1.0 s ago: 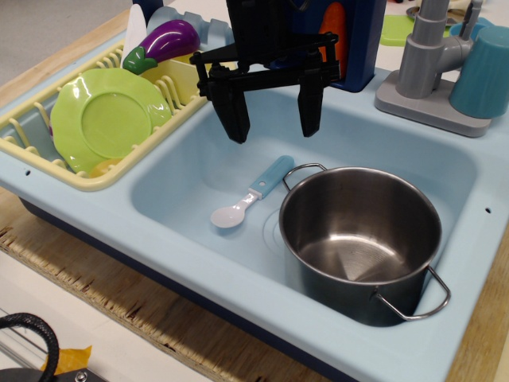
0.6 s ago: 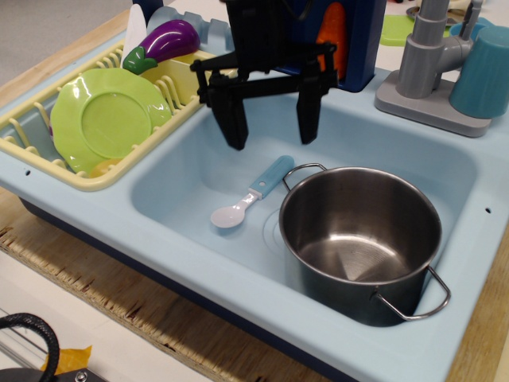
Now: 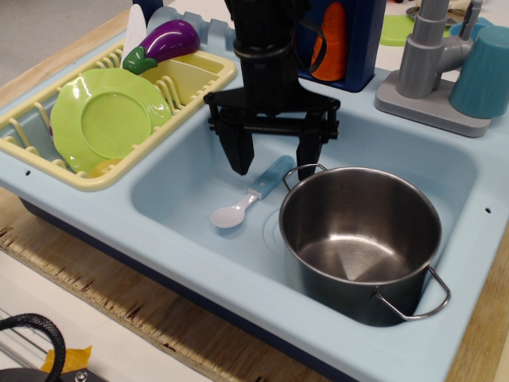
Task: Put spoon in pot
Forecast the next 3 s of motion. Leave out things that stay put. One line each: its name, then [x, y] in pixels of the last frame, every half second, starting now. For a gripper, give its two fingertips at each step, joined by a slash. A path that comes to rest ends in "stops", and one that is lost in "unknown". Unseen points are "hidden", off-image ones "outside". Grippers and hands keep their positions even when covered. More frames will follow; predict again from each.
white spoon with blue handle: [253, 193] [253, 194] [257, 195] [265, 183] [267, 112] [309, 130] [337, 204]
black robot gripper: [243, 174]/[305, 181] [241, 182]/[296, 188] [253, 185]/[288, 189] [260, 170]/[284, 174] [258, 101]/[285, 104] [294, 114]/[325, 114] [318, 178]/[352, 174]

